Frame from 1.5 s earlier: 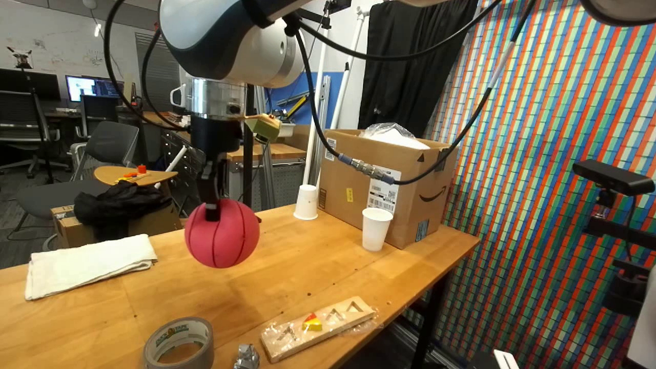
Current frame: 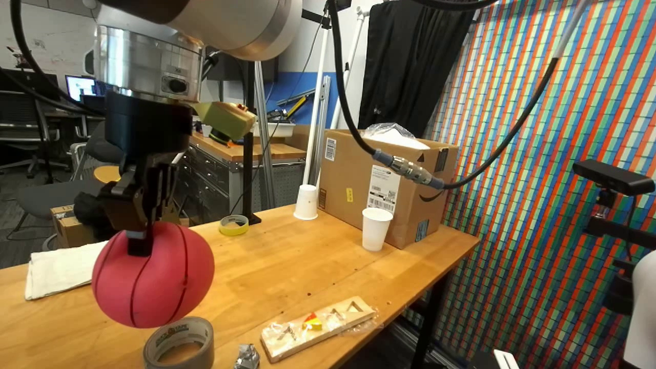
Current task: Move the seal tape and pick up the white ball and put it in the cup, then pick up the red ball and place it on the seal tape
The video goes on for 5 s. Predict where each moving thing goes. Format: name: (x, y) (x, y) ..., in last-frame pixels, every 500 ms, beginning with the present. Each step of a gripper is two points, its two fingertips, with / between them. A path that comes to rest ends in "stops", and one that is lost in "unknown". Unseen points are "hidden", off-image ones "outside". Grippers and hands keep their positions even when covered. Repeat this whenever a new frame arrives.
red ball with black lines: (153, 275) (151, 289) (160, 301) (179, 308) (179, 309) (183, 309) (191, 302) (188, 306) (184, 310) (180, 313) (177, 316)
gripper: (149, 245)/(142, 252) (138, 261)/(133, 268) (156, 272)/(152, 279) (173, 284)/(170, 291) (173, 285)/(169, 292) (179, 274)/(167, 299) (192, 265)/(175, 298) (194, 265)/(175, 297) (177, 264)/(149, 301) (169, 263)/(138, 301) (172, 238)/(142, 271)

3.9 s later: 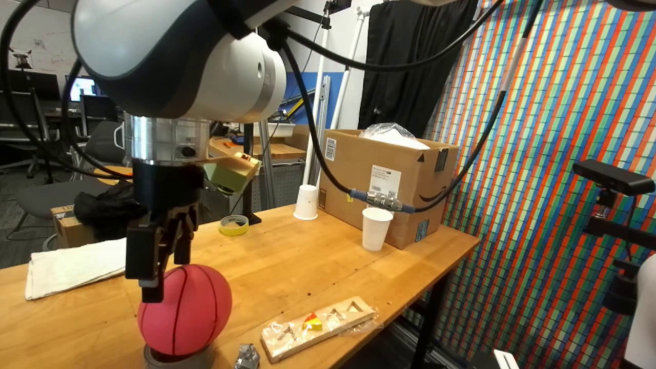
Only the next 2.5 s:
gripper: (183, 264)/(158, 299) (170, 263)/(138, 302) (167, 251)/(135, 287) (211, 193)/(191, 216) (244, 179)/(229, 195) (241, 178)/(226, 194)

